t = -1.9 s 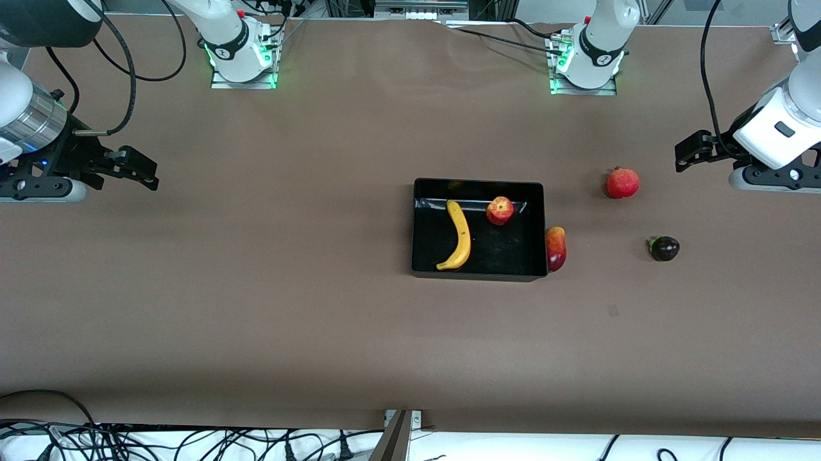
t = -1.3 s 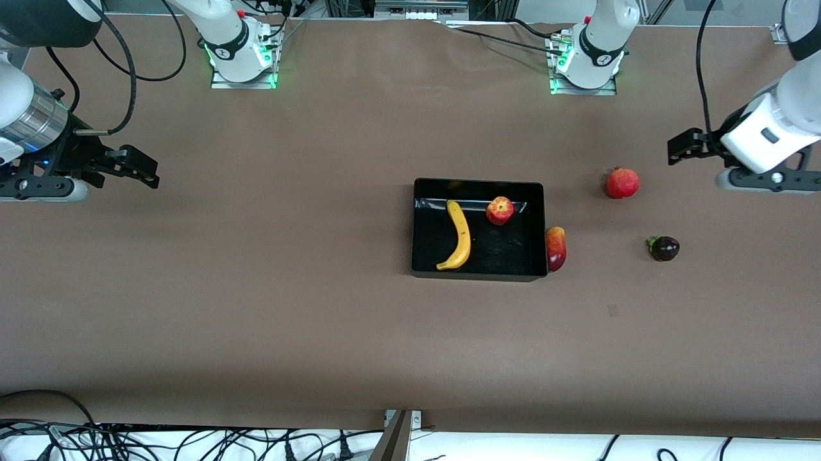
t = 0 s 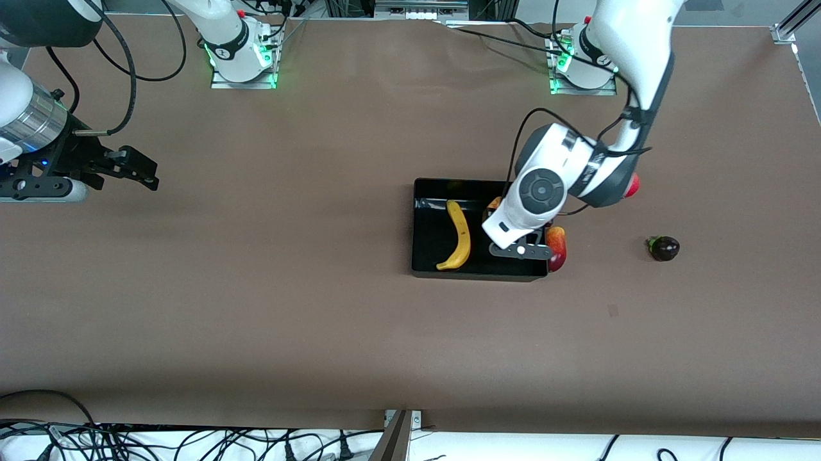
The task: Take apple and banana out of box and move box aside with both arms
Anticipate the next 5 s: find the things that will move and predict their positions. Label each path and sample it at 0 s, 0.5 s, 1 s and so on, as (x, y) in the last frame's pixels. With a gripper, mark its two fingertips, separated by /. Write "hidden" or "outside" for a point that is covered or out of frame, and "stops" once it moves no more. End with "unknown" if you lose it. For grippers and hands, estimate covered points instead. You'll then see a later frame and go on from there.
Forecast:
red-yellow apple: (500, 210) hidden hidden hidden (598, 220) (584, 210) (584, 215) stops
yellow banana: (459, 237) (459, 237) (459, 237) (459, 237) (459, 237) (459, 237) (459, 237) (459, 237) (459, 237) (456, 235) (489, 231)
robot's left gripper: (495, 221)/(531, 224) (484, 210)/(517, 214) (485, 209)/(510, 212) (544, 213)/(574, 216) (583, 217)/(610, 223) (570, 213)/(603, 220) (562, 212)/(598, 222) (472, 211)/(508, 220) (444, 224)/(477, 229) (450, 228)/(469, 232) (469, 231)/(482, 233)

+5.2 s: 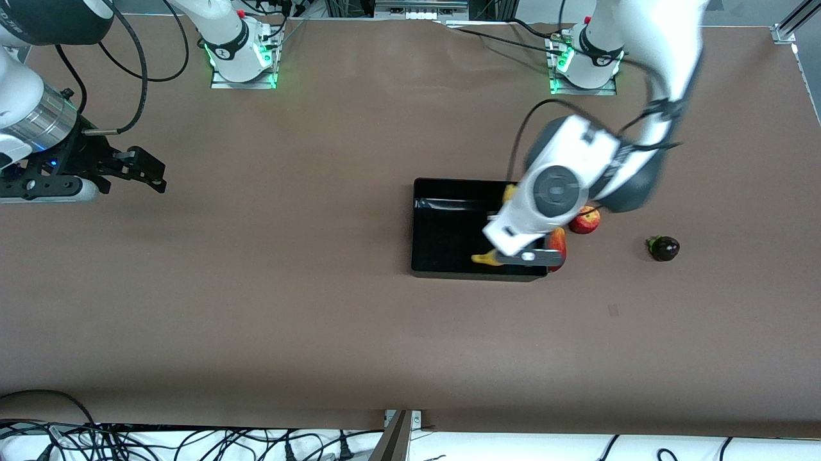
yellow banana: (507, 229) (615, 255) (627, 269) stops
black rectangular box: (478, 229) (478, 229) (478, 229) (478, 229) (478, 229) (478, 229) (478, 229) (426, 235) (366, 241) (305, 246) (238, 246)
robot's left gripper: (505, 225)/(519, 226) (613, 250)/(628, 251) (625, 264)/(638, 266) (621, 267)/(656, 275) (641, 240)/(687, 249) (689, 177)/(745, 180) (675, 154)/(729, 158) (675, 154)/(730, 158) stops
robot's right gripper: (110, 189)/(161, 188) (129, 197)/(178, 196) (156, 194)/(204, 190) (241, 195)/(286, 188) (337, 215)/(377, 213) (388, 218)/(424, 218) (399, 227)/(421, 226) (411, 231)/(413, 231) (346, 241)/(348, 241) (222, 258)/(224, 257) (174, 255)/(176, 254)

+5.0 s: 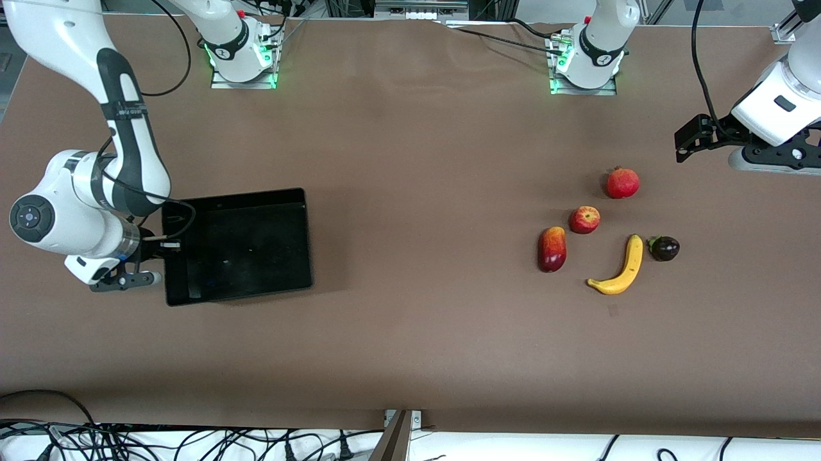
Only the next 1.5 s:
robot's right gripper: (174, 254)/(176, 254) (173, 240)/(175, 240) (137, 242)/(167, 239) (91, 209)/(135, 201)

